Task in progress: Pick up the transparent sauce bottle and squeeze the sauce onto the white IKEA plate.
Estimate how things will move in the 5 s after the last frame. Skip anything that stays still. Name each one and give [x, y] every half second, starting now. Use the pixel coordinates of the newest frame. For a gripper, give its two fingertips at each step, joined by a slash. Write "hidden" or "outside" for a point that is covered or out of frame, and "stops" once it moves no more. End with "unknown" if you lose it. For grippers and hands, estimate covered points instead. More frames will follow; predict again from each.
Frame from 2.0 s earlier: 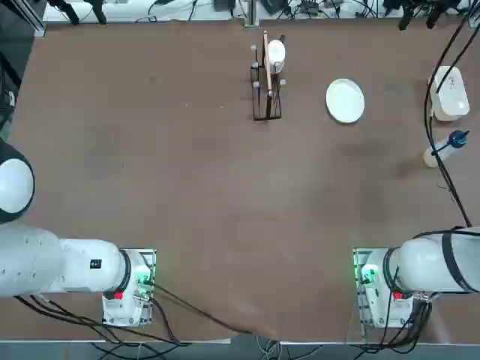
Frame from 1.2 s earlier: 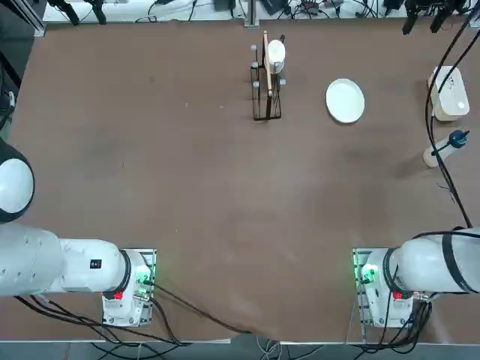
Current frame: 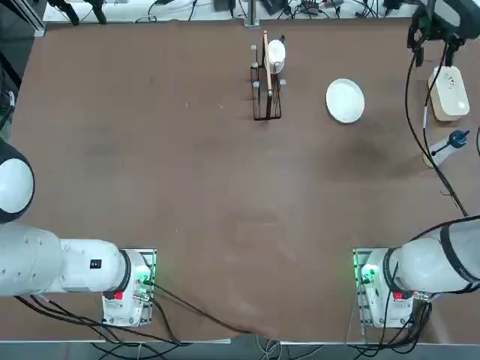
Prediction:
transparent sauce bottle with blue cap: [445, 149] [445, 149] [445, 149] [445, 149] [445, 149] [445, 149] [445, 149] [445, 149] [442, 137] hidden [403, 76]
right gripper: [419, 65]/[449, 65] [430, 90]/[451, 94] [437, 106]/[452, 119] [431, 118]/[438, 134] [429, 126]/[432, 144] [436, 132]/[440, 150] [441, 138]/[445, 155] [443, 144]/[447, 158] [443, 131]/[447, 145] [431, 93]/[435, 106] [414, 71]/[420, 84]

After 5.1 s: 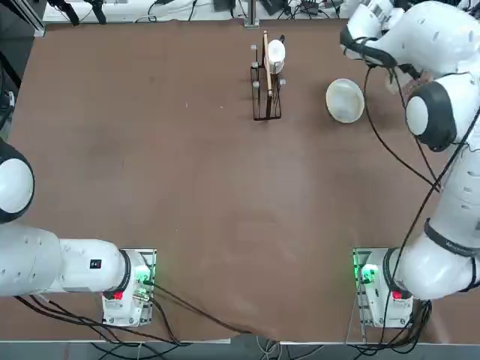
transparent sauce bottle with blue cap: [403, 76] [361, 72] [335, 84] [328, 90] [321, 95] [316, 92] [317, 88] [320, 85] [324, 83] [330, 85] [332, 90]
right gripper: [410, 66]/[416, 78] [366, 64]/[371, 76] [339, 79]/[346, 94] [332, 84]/[335, 100] [324, 88]/[325, 106] [321, 85]/[319, 102] [322, 82]/[319, 98] [326, 80]/[324, 96] [332, 79]/[329, 95] [338, 81]/[335, 97] [339, 86]/[337, 102]

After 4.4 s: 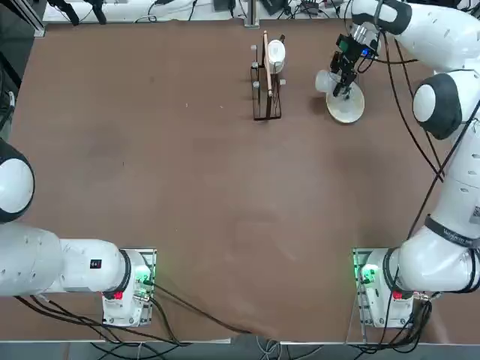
transparent sauce bottle with blue cap: [330, 84] [332, 89] [334, 93] [335, 97] [328, 99] [321, 94] [320, 87] [325, 81] [327, 83] [329, 84] [333, 80]
right gripper: [337, 80]/[335, 96] [339, 85]/[336, 101] [340, 90]/[338, 106] [341, 94]/[340, 110] [333, 94]/[332, 111] [325, 89]/[325, 107] [325, 84]/[323, 101] [330, 78]/[328, 94] [332, 77]/[332, 93] [334, 77]/[337, 93] [339, 72]/[344, 87]

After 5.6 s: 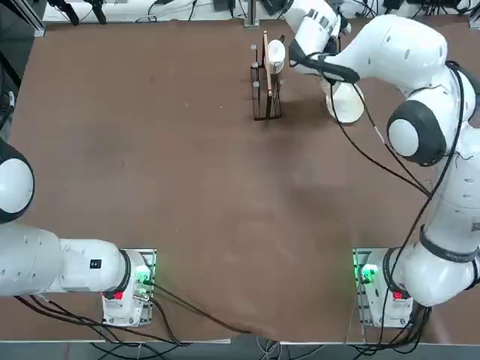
transparent sauce bottle with blue cap: [336, 75] [362, 81] [391, 97] [419, 118] [440, 139] [446, 148] stops
right gripper: [339, 66]/[345, 79] [368, 71]/[374, 85] [393, 88]/[398, 102] [421, 110]/[425, 123] [445, 135]/[449, 148] [452, 145]/[457, 158] [450, 142]/[454, 159] [443, 138]/[447, 156] [435, 132]/[439, 150] [422, 121]/[427, 138] [400, 94]/[406, 110]

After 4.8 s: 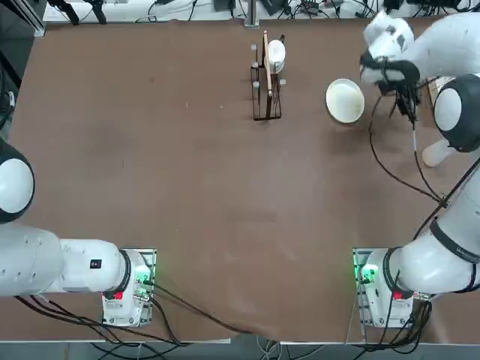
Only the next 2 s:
right gripper: [409, 105]/[414, 122] [391, 83]/[398, 98] [376, 67]/[391, 79] [375, 56]/[396, 63] [383, 42]/[408, 48]

